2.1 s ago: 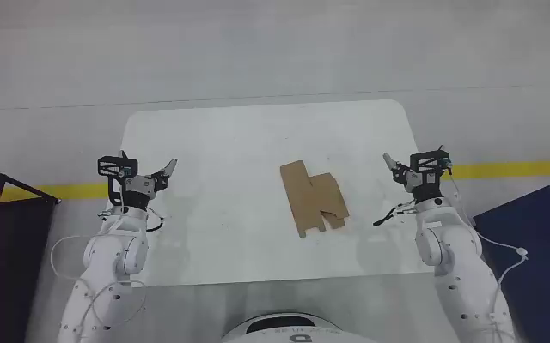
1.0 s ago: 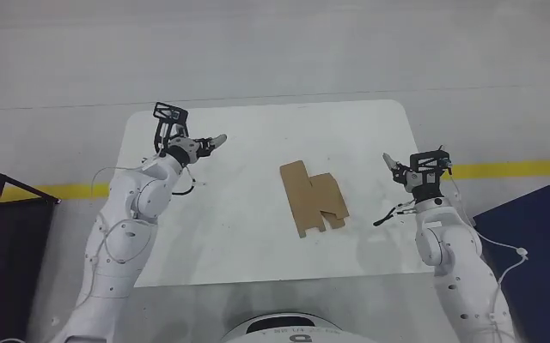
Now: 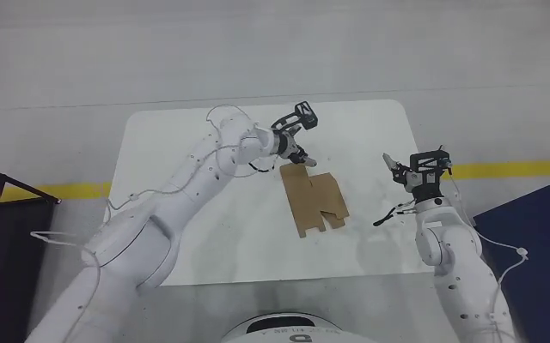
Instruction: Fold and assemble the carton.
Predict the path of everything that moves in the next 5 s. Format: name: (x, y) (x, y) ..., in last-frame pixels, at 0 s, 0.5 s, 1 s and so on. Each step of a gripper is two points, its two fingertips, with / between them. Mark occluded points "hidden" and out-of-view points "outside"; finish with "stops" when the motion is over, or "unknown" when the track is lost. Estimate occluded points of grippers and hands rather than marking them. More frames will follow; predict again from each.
brown cardboard carton: (313, 199) (313, 199) (313, 199) (313, 199) (313, 204) (314, 209) stops
robot's left gripper: (295, 130)/(315, 166) (301, 136)/(316, 175) (311, 149)/(320, 189) (304, 127)/(321, 167) (314, 153)/(325, 194) (325, 150)/(339, 191) (296, 128)/(315, 159) (259, 166)/(280, 201) (260, 166)/(281, 197) (267, 179)/(283, 198) (276, 189)/(292, 207)
robot's right gripper: (381, 156)/(436, 146) (381, 156)/(436, 146) (381, 156)/(436, 146) (381, 156)/(436, 146) (381, 156)/(436, 146) (381, 156)/(436, 146) (381, 156)/(436, 146) (363, 175)/(410, 162) (352, 200)/(384, 192) (338, 216)/(359, 209) (329, 220)/(351, 219)

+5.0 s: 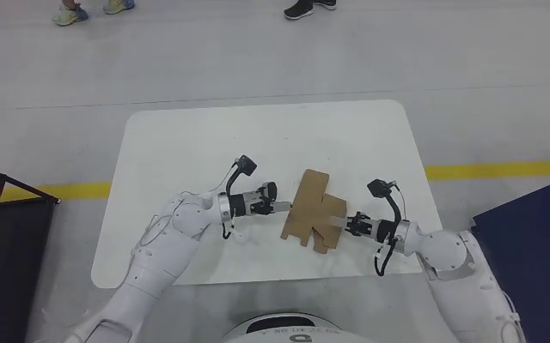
brown cardboard carton: (315, 213) (315, 213) (308, 212) (302, 210) (302, 210) (302, 210) (298, 212) (300, 213) (305, 212) (308, 206) (298, 177)
robot's left gripper: (276, 189)/(292, 207) (286, 195)/(300, 211) (294, 193)/(304, 202) (293, 192)/(304, 199) (273, 184)/(290, 192) (276, 195)/(294, 201) (283, 200)/(298, 202) (285, 200)/(300, 202) (288, 194)/(300, 198) (270, 165)/(279, 175) (245, 149)/(254, 159)
robot's right gripper: (329, 220)/(351, 219) (323, 218)/(343, 222) (323, 216)/(337, 221) (324, 211)/(332, 217) (324, 212)/(337, 218) (319, 212)/(333, 218) (314, 214)/(327, 219) (312, 216)/(322, 221) (316, 214)/(318, 215) (322, 211)/(322, 211) (317, 183)/(317, 183)

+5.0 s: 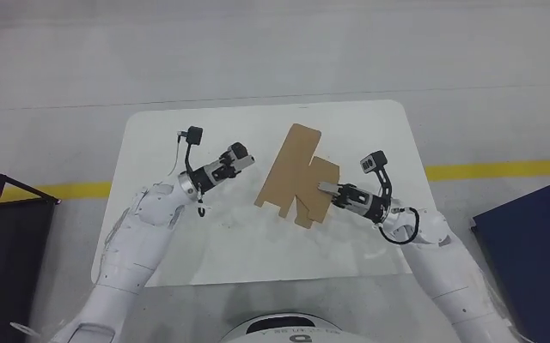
brown cardboard carton: (298, 177) (285, 168) (292, 151) (302, 121) (299, 123) (287, 138) (281, 144) (277, 148) (262, 141) (232, 120) (216, 108)
robot's left gripper: (245, 149)/(254, 159) (225, 147)/(233, 160) (231, 149)/(231, 155) (230, 146)/(230, 150) (223, 141)/(220, 145) (241, 138)/(230, 146) (258, 156)/(245, 162) (259, 157)/(258, 157) (244, 146)/(244, 146) (238, 138)/(238, 138) (207, 122)/(206, 121)
robot's right gripper: (317, 183)/(317, 183) (304, 174)/(304, 175) (309, 163)/(309, 163) (315, 141)/(315, 140) (315, 140)/(315, 140) (302, 157)/(302, 157) (298, 172)/(298, 171) (293, 175)/(293, 175) (337, 161)/(335, 148) (349, 158)/(348, 145) (349, 158)/(348, 145)

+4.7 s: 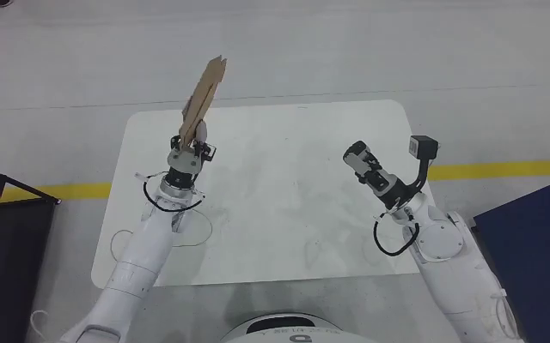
brown cardboard carton: (201, 102) (226, 111) (238, 112) (239, 109) (237, 110) (254, 119) (279, 134) (292, 149) (294, 153) (307, 150) (318, 145)
robot's left gripper: (203, 118)/(202, 118) (232, 133)/(232, 132) (250, 137)/(249, 137) (245, 133)/(245, 133) (237, 129)/(236, 129) (262, 145)/(261, 144) (280, 160)/(279, 160) (285, 172)/(285, 171) (290, 178)/(290, 177) (283, 176)/(279, 166) (253, 175)/(216, 131)
robot's right gripper: (349, 158)/(348, 145) (349, 158)/(348, 145) (349, 158)/(348, 145) (349, 158)/(348, 145) (349, 158)/(348, 145) (347, 146)/(348, 128) (325, 154)/(342, 129) (333, 153)/(347, 122) (321, 147)/(323, 134) (330, 138)/(330, 138) (344, 131)/(344, 131)

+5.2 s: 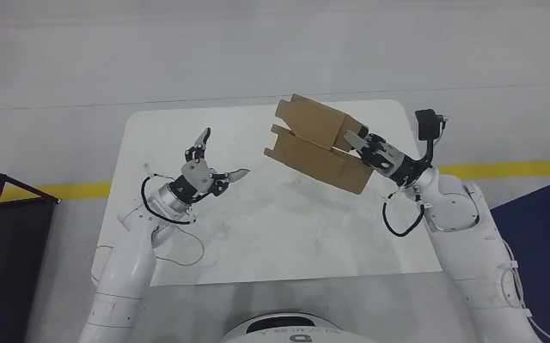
brown cardboard carton: (321, 143) (313, 150) (313, 150) (311, 157) (308, 161) (317, 148) (321, 118) (318, 136) (319, 139) (319, 136) (313, 145)
robot's left gripper: (250, 173)/(209, 128) (253, 170)/(211, 127) (268, 161)/(231, 116) (262, 148)/(220, 104) (268, 132)/(231, 84) (272, 145)/(243, 98) (285, 162)/(265, 115) (291, 153)/(268, 105) (291, 154)/(268, 106) (299, 158)/(286, 116) (299, 151)/(283, 108)
robot's right gripper: (344, 132)/(344, 131) (338, 137)/(338, 137) (335, 141)/(335, 141) (336, 141)/(336, 141) (330, 149)/(330, 149) (341, 138)/(341, 137) (345, 110)/(345, 110) (335, 126)/(335, 126) (336, 131)/(336, 130) (336, 123)/(336, 123) (329, 139)/(329, 139)

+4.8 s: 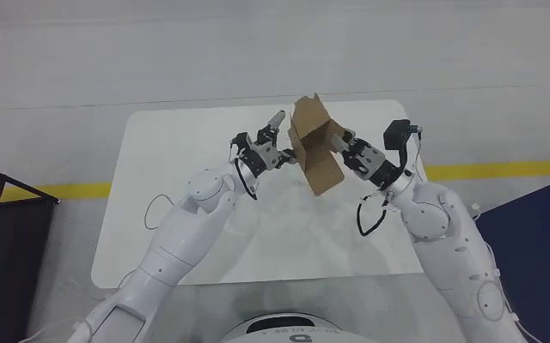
brown cardboard carton: (315, 143) (311, 147) (306, 152) (312, 154) (321, 156) (325, 161) (322, 164) (322, 165) (322, 167) (321, 169) (321, 173)
robot's left gripper: (299, 153)/(283, 111) (296, 150)/(279, 107) (293, 154)/(277, 111) (291, 161)/(282, 119) (275, 165)/(247, 123) (273, 187)/(253, 135) (285, 185)/(270, 133) (273, 159)/(250, 105) (274, 160)/(253, 106) (267, 164)/(268, 128) (260, 143)/(249, 106)
robot's right gripper: (330, 135)/(330, 135) (322, 149)/(322, 149) (326, 146)/(326, 145) (326, 151)/(326, 151) (343, 143)/(343, 143) (345, 145)/(345, 145) (340, 150)/(340, 150) (340, 151)/(340, 150) (339, 151)/(339, 151) (345, 154)/(345, 154) (347, 153)/(347, 153)

